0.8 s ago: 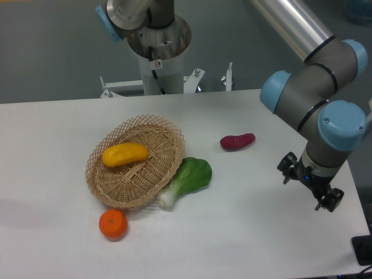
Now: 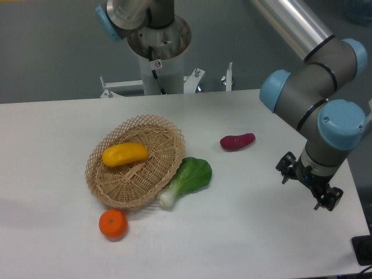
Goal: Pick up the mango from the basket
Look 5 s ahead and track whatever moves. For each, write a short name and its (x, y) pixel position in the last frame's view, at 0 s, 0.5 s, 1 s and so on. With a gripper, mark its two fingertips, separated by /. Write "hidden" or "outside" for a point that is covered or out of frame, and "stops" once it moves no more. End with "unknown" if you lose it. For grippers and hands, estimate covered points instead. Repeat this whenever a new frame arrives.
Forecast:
yellow mango: (125, 155) (125, 155) (125, 155) (125, 155) (125, 155) (125, 155) (125, 155) (124, 156) (123, 158) (124, 162) (141, 170)
gripper: (317, 206)/(288, 182) (297, 200)/(267, 178) (260, 200)/(233, 179) (204, 196)/(184, 172) (177, 180)/(163, 154) (159, 169)/(147, 144) (149, 165)/(137, 139) (147, 163)/(135, 138) (141, 162)/(133, 144) (140, 160)/(135, 151) (156, 169)/(151, 160)

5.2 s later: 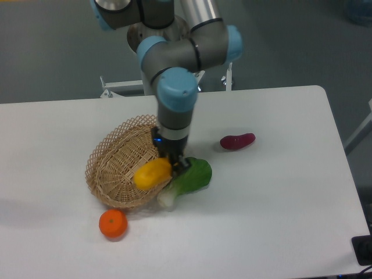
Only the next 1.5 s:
yellow mango: (153, 173) (210, 184) (260, 194) (277, 198)
gripper: (173, 171)/(166, 163) (226, 182)/(217, 174) (279, 189)/(268, 180) (294, 193)/(282, 184)

